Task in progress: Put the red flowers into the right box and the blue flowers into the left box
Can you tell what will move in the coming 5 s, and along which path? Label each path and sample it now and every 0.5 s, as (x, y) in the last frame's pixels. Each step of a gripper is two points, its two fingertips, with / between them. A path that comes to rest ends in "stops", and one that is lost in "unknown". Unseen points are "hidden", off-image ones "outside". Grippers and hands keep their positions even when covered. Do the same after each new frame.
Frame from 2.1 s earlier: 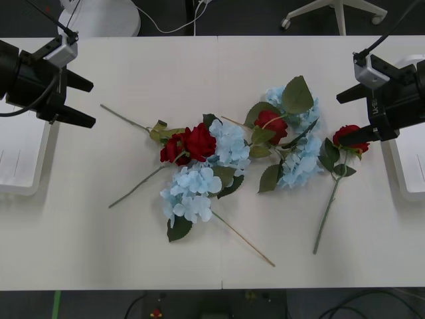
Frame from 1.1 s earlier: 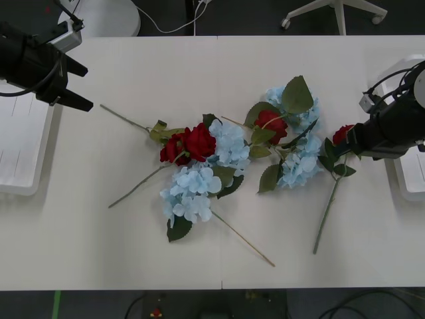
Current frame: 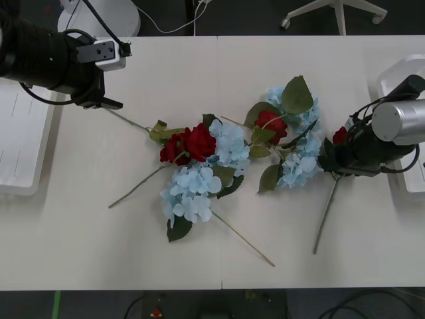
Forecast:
red rose with dark leaves: (340, 171) (337, 171) (344, 150) (375, 93) (417, 70) (422, 90) (420, 107) (421, 112) stops
red rose with olive leaves: (157, 134) (157, 134) (157, 134) (157, 134) (157, 134) (157, 134) (157, 134) (157, 135) (159, 128) (160, 112) (153, 53)
red rose with bare stem: (171, 163) (171, 163) (171, 163) (171, 163) (171, 163) (171, 163) (171, 163) (172, 163) (175, 164) (176, 164) (163, 156)
robot's left gripper: (120, 103)/(116, 61) (139, 68)/(109, 29) (105, 119)/(107, 78) (77, 102)/(97, 70) (120, 126)/(140, 96) (140, 138)/(158, 110) (130, 142)/(146, 115) (132, 149)/(145, 129) (140, 137)/(140, 137) (146, 105)/(146, 105) (148, 77)/(148, 77)
robot's right gripper: (325, 169)/(353, 174) (335, 171)/(336, 171) (338, 148)/(338, 148) (379, 78)/(380, 78) outside outside (422, 105)/outside (374, 106)/(401, 106) (311, 99)/(333, 119) (272, 116)/(293, 136) (271, 122)/(282, 134)

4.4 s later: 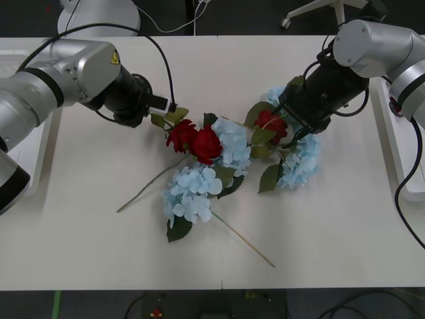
red rose with olive leaves: (161, 120) (154, 61) (166, 36) (180, 31) (206, 32) (217, 32) stops
red rose with bare stem: (177, 165) (164, 157) stops
blue hydrangea: (292, 113) (292, 113) (291, 111) (298, 86) (328, 74) (343, 109) (346, 119) (350, 122) stops
robot's left gripper: (147, 115)/(147, 114) (146, 77)/(146, 77) (175, 64)/(175, 64) (179, 56)/(179, 56) (220, 49)/(220, 49) (223, 50)/(222, 50) stops
robot's right gripper: (275, 116)/(296, 136) (270, 121)/(284, 135) (276, 127)/(277, 127) (293, 110)/(293, 110) (341, 90)/(341, 90) (357, 139)/(357, 139) (342, 152)/(363, 150) (364, 135)/(379, 129) (325, 146)/(326, 144) (297, 151)/(287, 154) (245, 122)/(233, 130)

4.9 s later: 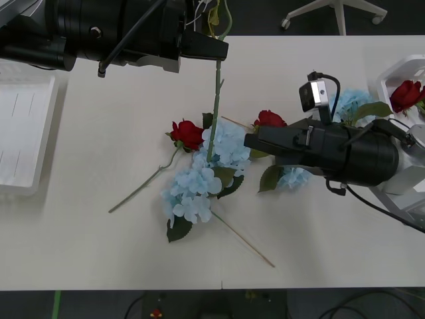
red rose with olive leaves: (219, 33) (219, 33) (219, 33) (219, 33) (219, 43) (242, 66) (323, 71) (395, 62) hidden (424, 93) (424, 94)
robot's left gripper: (225, 51)/(225, 51) (225, 51)/(225, 51) (225, 51)/(225, 51) (225, 51)/(225, 51) (230, 42)/(221, 58) (228, 46)/(218, 64) (167, 79)/(159, 73) (109, 131)/(100, 106) (129, 145)/(109, 125) (161, 158)/(141, 135) (173, 172)/(158, 145)
robot's right gripper: (259, 135)/(246, 141) (217, 110)/(207, 121) (183, 106)/(180, 114) (178, 113)/(178, 113) (179, 113)/(179, 113) (207, 130)/(207, 130) (316, 134)/(317, 134) outside outside outside outside

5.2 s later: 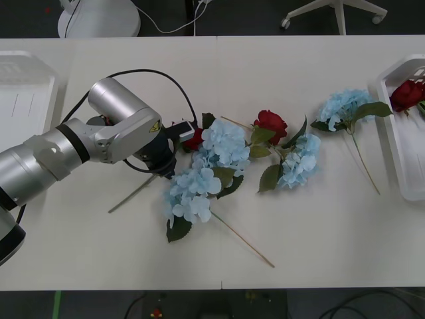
red rose with bare stem: (166, 159) (165, 157) (167, 143) (173, 116) (189, 87) (214, 66) (226, 62) (230, 62) stops
blue hydrangea: (350, 122) (350, 122) (350, 122) (349, 122) (345, 125) (342, 130) stops
robot's left gripper: (172, 175)/(156, 148) (170, 170)/(162, 155) (171, 158)/(171, 157) (166, 126)/(166, 125) (196, 104)/(195, 104) (224, 72)/(224, 72) (237, 68)/(237, 68) stops
robot's right gripper: outside (378, 139)/(407, 131) (339, 145)/(365, 139) (333, 150)/(359, 146) (342, 150)/(349, 149) (348, 159)/(348, 159) (338, 164)/(358, 161) (340, 148)/(355, 151) (313, 134)/(316, 143) (304, 150)/(295, 163) (262, 147)/(253, 161)

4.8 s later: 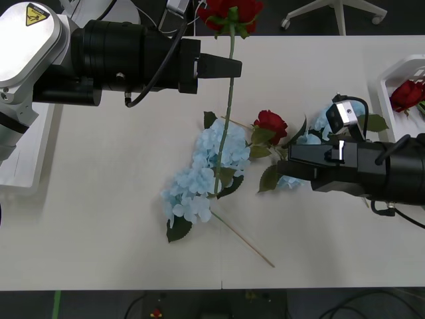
red rose with bare stem: (230, 62) (230, 62) (230, 62) (230, 62) (228, 69) (238, 79) (304, 71) (379, 60) (424, 54) hidden hidden
robot's left gripper: (240, 69)/(239, 68) (240, 69)/(240, 68) (240, 69)/(240, 68) (240, 68)/(240, 68) (244, 70)/(236, 67) (245, 71)/(235, 66) (236, 72)/(227, 69) (178, 59)/(166, 74) (157, 68)/(140, 81) (131, 70)/(118, 61) (135, 66)/(120, 68)
robot's right gripper: (287, 154)/(276, 167) (225, 149)/(221, 163) (204, 139)/(203, 150) (203, 144)/(203, 144) (203, 143)/(203, 143) (212, 137)/(212, 137) (282, 135)/(282, 135) (399, 115)/(400, 115) outside outside outside

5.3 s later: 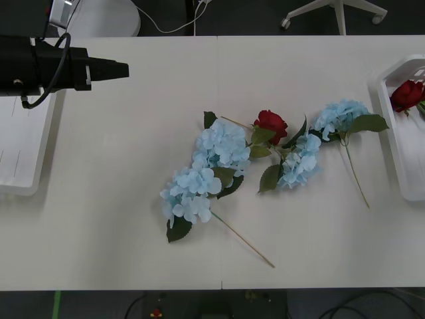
blue hydrangea: (343, 133) (343, 133) (343, 133) (343, 133) (343, 133) (341, 133) (329, 111) (302, 58) (274, 23) (251, 17) (228, 11)
robot's left gripper: (127, 69)/(117, 66) (125, 79)/(115, 54) (129, 60)/(102, 15) (102, 98)/(77, 59) (122, 121)/(103, 95) (155, 147)/(123, 147) (176, 188)/(138, 199) (229, 214)/(188, 224) (245, 220)/(208, 230) (236, 227)/(216, 233) (222, 225)/(222, 225)
robot's right gripper: outside (383, 142)/(410, 135) (340, 153)/(365, 149) (339, 156)/(364, 153) (330, 160)/(354, 157) (340, 159)/(343, 159) (338, 152)/(338, 152) (294, 85)/(294, 85) (258, 46)/(259, 46) (220, 41)/(220, 41) (208, 38)/(208, 38)

